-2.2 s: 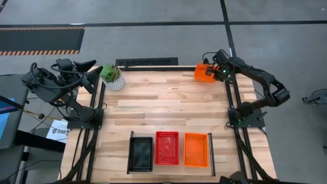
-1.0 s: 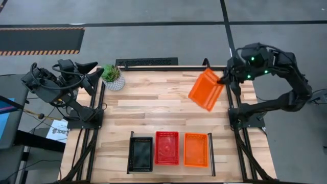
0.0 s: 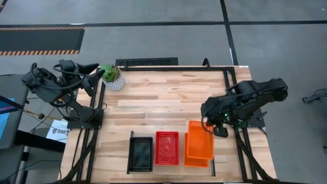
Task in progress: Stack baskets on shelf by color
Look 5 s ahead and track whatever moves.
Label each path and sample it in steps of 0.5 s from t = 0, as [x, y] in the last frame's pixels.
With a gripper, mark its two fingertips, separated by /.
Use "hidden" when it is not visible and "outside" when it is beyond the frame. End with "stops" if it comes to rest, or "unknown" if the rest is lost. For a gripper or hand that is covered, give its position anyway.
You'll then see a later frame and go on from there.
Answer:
orange plastic basket: [200, 140] [199, 149] [198, 148] [197, 149] [197, 149] [196, 149] [196, 149] [196, 148] [197, 145] stops
robot's right gripper: [207, 127]/[207, 126] [205, 135]/[205, 135] [204, 135]/[204, 134] [203, 136]/[203, 135] [203, 136]/[203, 134] [204, 139]/[203, 132] [200, 136]/[198, 129] [197, 139]/[196, 136] [196, 137]/[196, 133] [194, 130]/[193, 127] [191, 131]/[191, 128]

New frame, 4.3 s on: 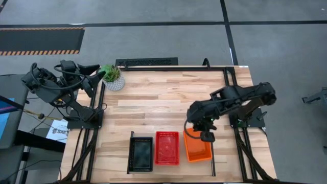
robot's left gripper: [100, 66]/[105, 72] [100, 66]/[106, 72] [101, 67]/[106, 73] [101, 67]/[106, 73] [102, 68]/[107, 74] [101, 65]/[106, 70] [105, 72]/[109, 78] [100, 73]/[103, 79] [102, 79]/[103, 85] [107, 88]/[108, 93] [115, 97]/[116, 102]
robot's right gripper: [194, 133]/[194, 130] [193, 131]/[193, 128] [191, 130]/[190, 127] [193, 129]/[193, 128] [193, 129]/[193, 128] [188, 109]/[188, 108] [214, 73]/[214, 71] [224, 74]/[224, 72] [229, 86]/[229, 85] [217, 91]/[216, 90] [206, 99]/[206, 98]

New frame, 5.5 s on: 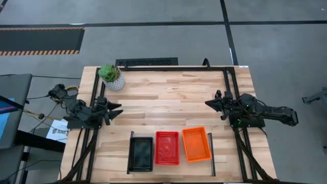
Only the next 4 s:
robot's left gripper: [122, 105]/[123, 110] [122, 106]/[123, 113] [122, 107]/[123, 114] [123, 125]/[118, 134] [122, 128]/[116, 137] stops

